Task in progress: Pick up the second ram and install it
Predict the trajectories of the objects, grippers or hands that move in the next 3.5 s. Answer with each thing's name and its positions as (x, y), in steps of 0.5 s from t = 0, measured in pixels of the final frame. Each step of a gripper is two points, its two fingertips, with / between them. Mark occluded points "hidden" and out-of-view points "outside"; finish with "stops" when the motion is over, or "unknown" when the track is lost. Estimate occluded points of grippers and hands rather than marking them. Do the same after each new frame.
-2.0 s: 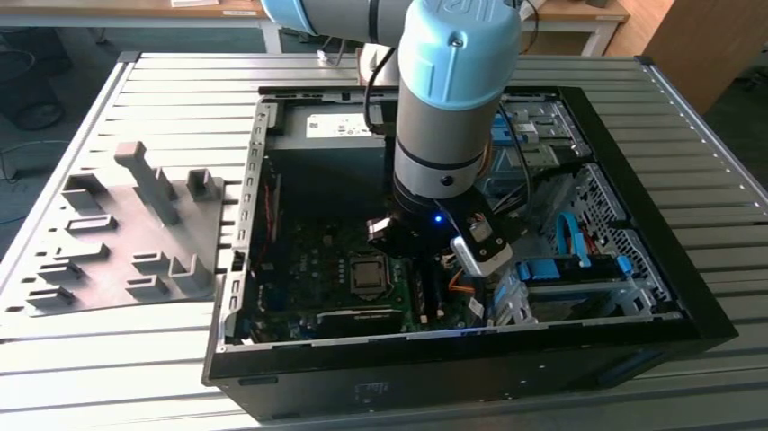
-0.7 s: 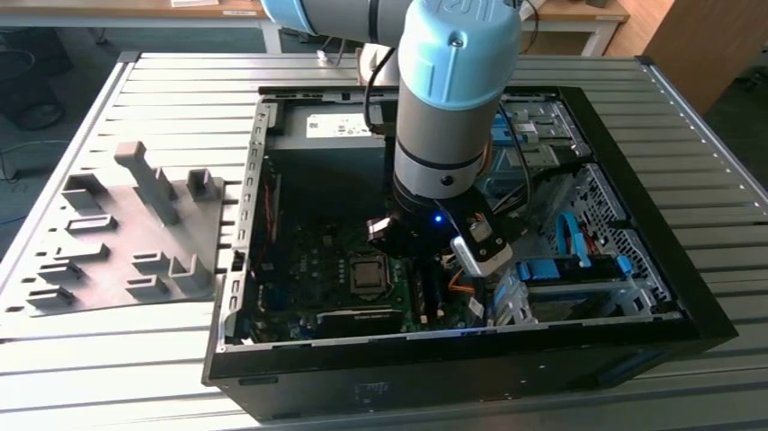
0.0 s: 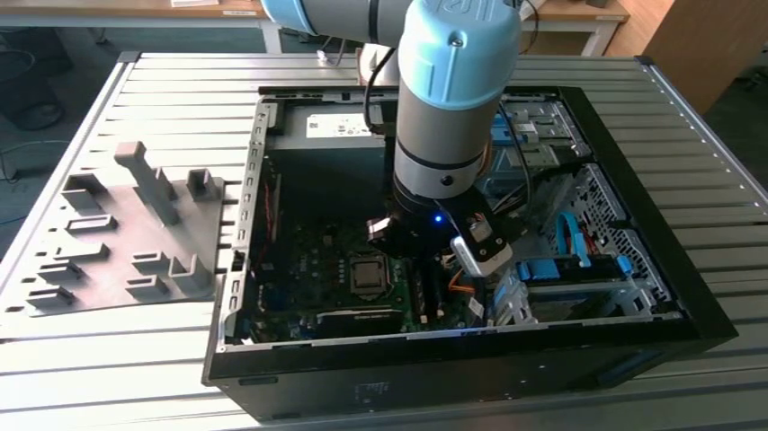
gripper: (433, 260)/(430, 260) (436, 260)/(427, 261) (439, 257)/(426, 258) (441, 249)/(427, 250) (442, 245)/(428, 246) (443, 243)/(430, 244) (438, 239)/(437, 239) (438, 238)/(438, 238)

